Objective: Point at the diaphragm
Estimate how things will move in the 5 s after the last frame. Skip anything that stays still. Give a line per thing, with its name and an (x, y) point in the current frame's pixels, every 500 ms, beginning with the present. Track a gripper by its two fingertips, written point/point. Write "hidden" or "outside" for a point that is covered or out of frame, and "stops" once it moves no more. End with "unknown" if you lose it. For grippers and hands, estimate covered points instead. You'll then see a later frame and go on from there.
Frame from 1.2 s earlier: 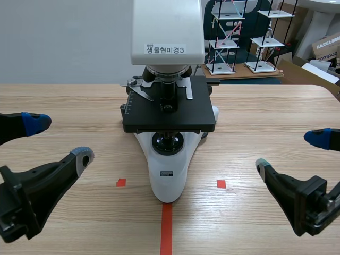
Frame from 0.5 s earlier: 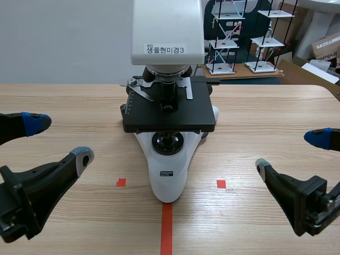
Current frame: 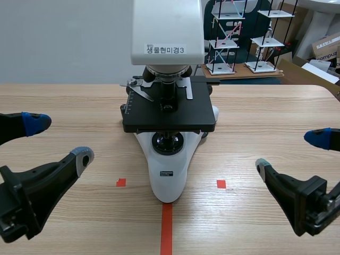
robot's left gripper: (49, 125)/(83, 149) (61, 138)/(66, 142) (64, 205)/(64, 205) (87, 199)/(87, 199) (110, 190)/(110, 190) (128, 178)/(128, 178) (129, 165)/(129, 165) stops

